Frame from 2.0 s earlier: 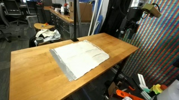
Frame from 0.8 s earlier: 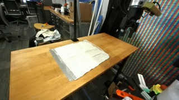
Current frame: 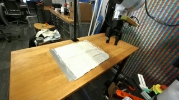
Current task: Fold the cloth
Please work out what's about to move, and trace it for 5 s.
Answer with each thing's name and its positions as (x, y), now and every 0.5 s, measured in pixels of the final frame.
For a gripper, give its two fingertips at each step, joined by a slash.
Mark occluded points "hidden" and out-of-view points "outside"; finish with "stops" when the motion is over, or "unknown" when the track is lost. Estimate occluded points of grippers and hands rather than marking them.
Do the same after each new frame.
gripper: (115, 45)/(108, 44) (111, 47)/(104, 46) (111, 49)/(104, 48) (110, 51)/(104, 50) (110, 53)/(105, 52) (109, 53)/(105, 53) (107, 55)/(104, 54) (105, 56)/(105, 56) (105, 56)/(104, 56) (101, 54)/(100, 54) (98, 53)/(97, 53)

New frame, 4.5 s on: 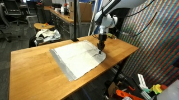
white cloth: (80, 58) (79, 58) (79, 58) (78, 59) (77, 59) (76, 59) (76, 60) (75, 60) stops
gripper: (101, 54)/(100, 54) (98, 53)/(97, 53) (95, 55)/(95, 55) (91, 57)/(90, 57) (88, 58)/(88, 59) (87, 60)/(86, 61) (85, 61)/(84, 61) (83, 63)/(83, 64) (82, 65)/(82, 66) (79, 67)/(78, 68) (78, 69)/(77, 70)

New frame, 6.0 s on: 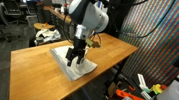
gripper: (78, 64)/(70, 67) (80, 45)/(72, 43) (83, 44)/(76, 42) (87, 43)/(80, 41) (91, 45)/(83, 44) (90, 49)/(84, 49) (87, 50)/(86, 50) (84, 47)/(84, 47) (78, 43)/(78, 43) (73, 42)/(73, 42) (67, 43)/(67, 43)

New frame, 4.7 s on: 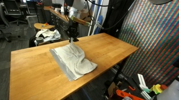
gripper: (71, 43)/(71, 43) (62, 42)/(61, 42) (54, 40)/(53, 40) (52, 42)/(52, 42) (51, 41)/(50, 41) (51, 42)/(50, 42) (53, 45)/(51, 45) (58, 46)/(50, 43) (67, 42)/(56, 40) (68, 47)/(59, 46) (70, 49)/(61, 49)

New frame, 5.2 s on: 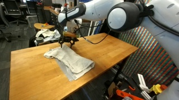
gripper: (71, 48)/(62, 48) (73, 46)/(65, 46) (73, 46)/(65, 45) (73, 46)/(65, 45) (78, 48)/(69, 49) (84, 54)/(76, 56) (84, 59)/(76, 62) (86, 63)/(78, 67) (87, 60)/(79, 63) (90, 58)/(81, 62) (86, 60)/(76, 65)

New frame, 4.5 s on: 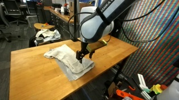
gripper: (90, 58)/(81, 63) (85, 60)/(75, 66) (82, 63)/(72, 69) (79, 67)/(68, 74) (76, 72)/(71, 75) (74, 71)/(73, 72) (72, 73)/(70, 74) (69, 73)/(66, 76) (75, 67)/(66, 73) (76, 70)/(68, 75) (72, 70)/(70, 72)

